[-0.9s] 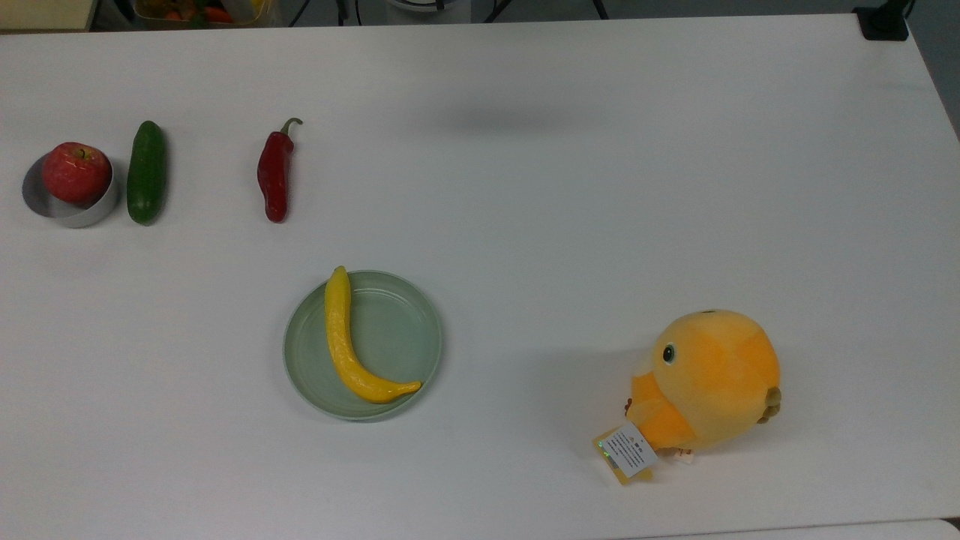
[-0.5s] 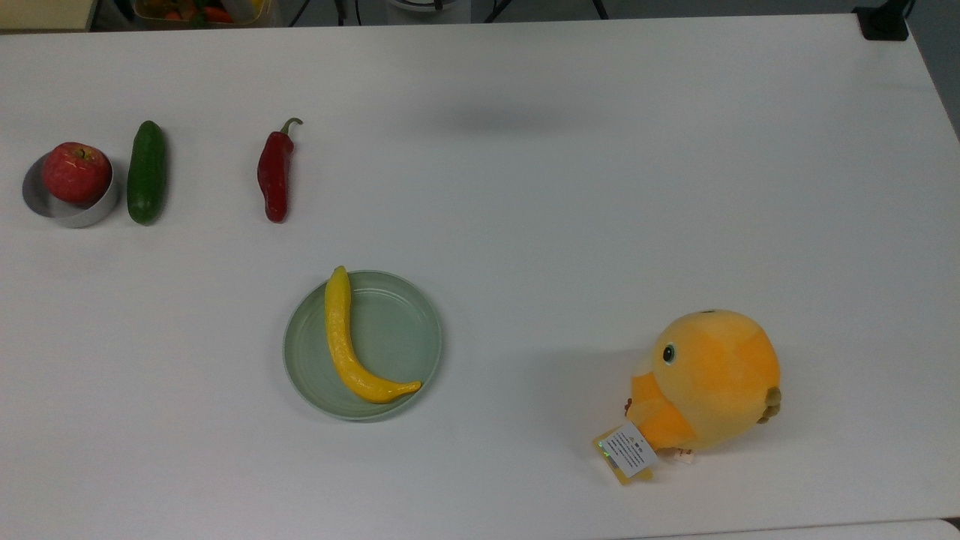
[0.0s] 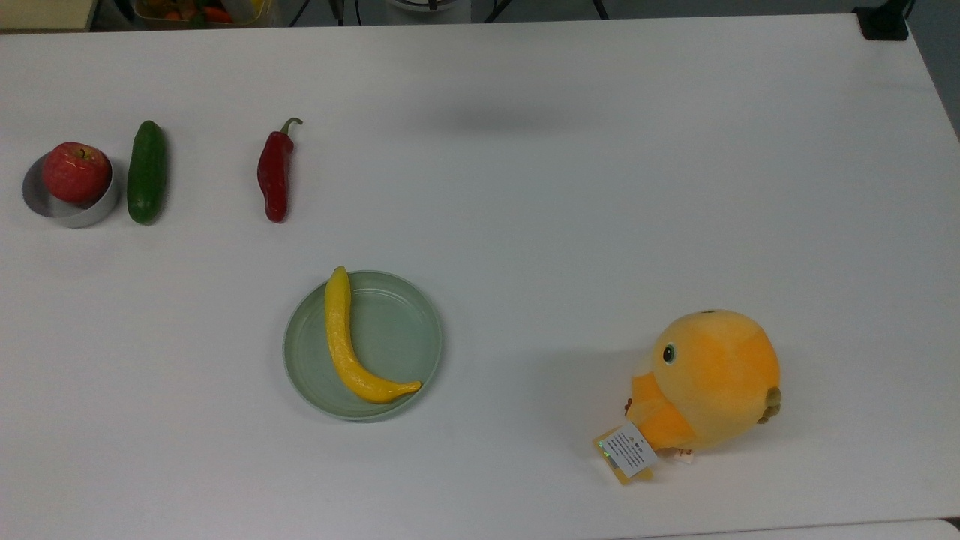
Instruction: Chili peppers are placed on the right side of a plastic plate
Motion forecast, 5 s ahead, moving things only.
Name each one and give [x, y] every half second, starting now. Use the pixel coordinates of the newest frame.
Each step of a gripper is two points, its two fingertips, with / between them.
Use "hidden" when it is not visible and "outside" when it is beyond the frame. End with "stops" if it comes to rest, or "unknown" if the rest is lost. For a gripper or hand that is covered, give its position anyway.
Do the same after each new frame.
red chili pepper: [274, 172] [274, 172] [274, 172] [274, 172] [274, 172] [274, 172] [274, 172] [272, 174] [270, 174] [260, 164] [239, 170]
gripper: [336, 1]/outside [292, 2]/outside [224, 1]/outside [224, 61]/[301, 55] [243, 121]/[311, 116] [237, 159]/[302, 156] [244, 170]/[300, 166] [258, 173]/[290, 171] [263, 173]/[286, 172] [255, 167]/[279, 166] [229, 151]/[256, 150]

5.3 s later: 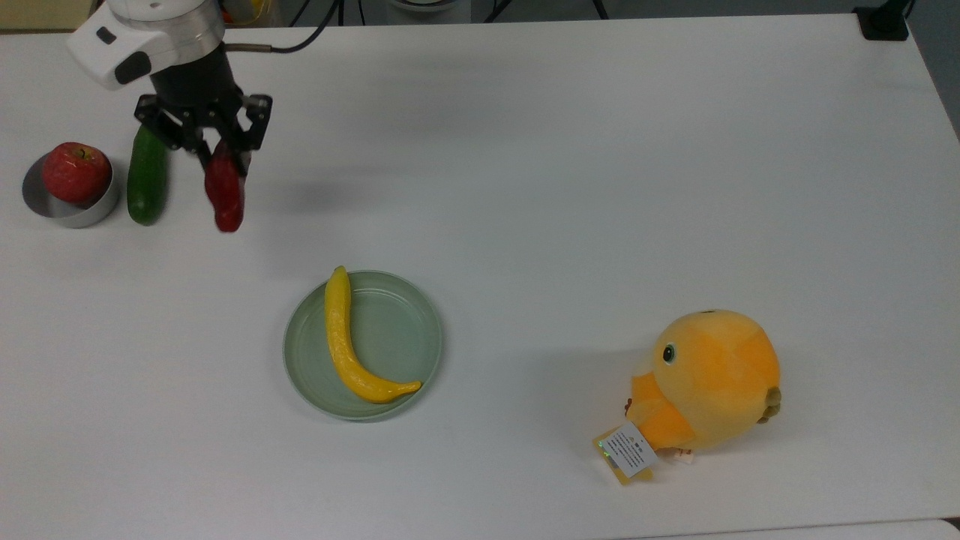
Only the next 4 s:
red chili pepper: [225, 180] [199, 287] [200, 338] [219, 366] stops
gripper: [210, 174]/[239, 174] [186, 282]/[215, 284] [186, 333]/[215, 335] [201, 350]/[237, 351] [186, 345]/[261, 348] [139, 299]/[226, 307] [139, 91]/[225, 100] outside outside

